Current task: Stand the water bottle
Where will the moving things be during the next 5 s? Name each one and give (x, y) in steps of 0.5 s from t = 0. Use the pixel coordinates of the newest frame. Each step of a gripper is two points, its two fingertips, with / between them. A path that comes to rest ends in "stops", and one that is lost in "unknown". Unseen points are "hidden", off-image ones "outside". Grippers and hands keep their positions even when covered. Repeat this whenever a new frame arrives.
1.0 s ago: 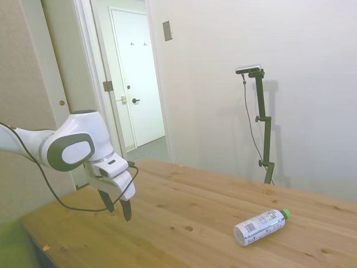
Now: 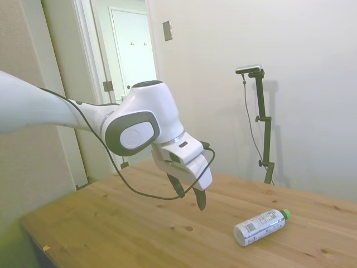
water bottle with green cap: (262, 227) (262, 227) (262, 227) (262, 227) (262, 227) (260, 226) (259, 226) (256, 226) (255, 211) (248, 185) (243, 184)
robot gripper: (182, 198)/(202, 210) (217, 194)/(238, 207) (254, 190)/(278, 203) (266, 197)/(288, 210) (271, 207)/(292, 220) (274, 213)/(291, 224) (275, 216)/(286, 224) (276, 217)/(283, 222) (274, 195)/(280, 200) (257, 161)/(261, 165) (249, 158)/(253, 162)

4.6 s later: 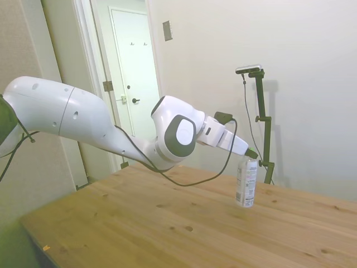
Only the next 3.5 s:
water bottle with green cap: (247, 180) (242, 184) (238, 189) (235, 191) stops
robot gripper: (254, 155)/(257, 158) (248, 159)/(252, 163) (242, 163)/(247, 167) (234, 166)/(240, 171) (221, 168)/(232, 174) (209, 169)/(224, 176) (188, 179)/(207, 185) (166, 191)/(188, 194)

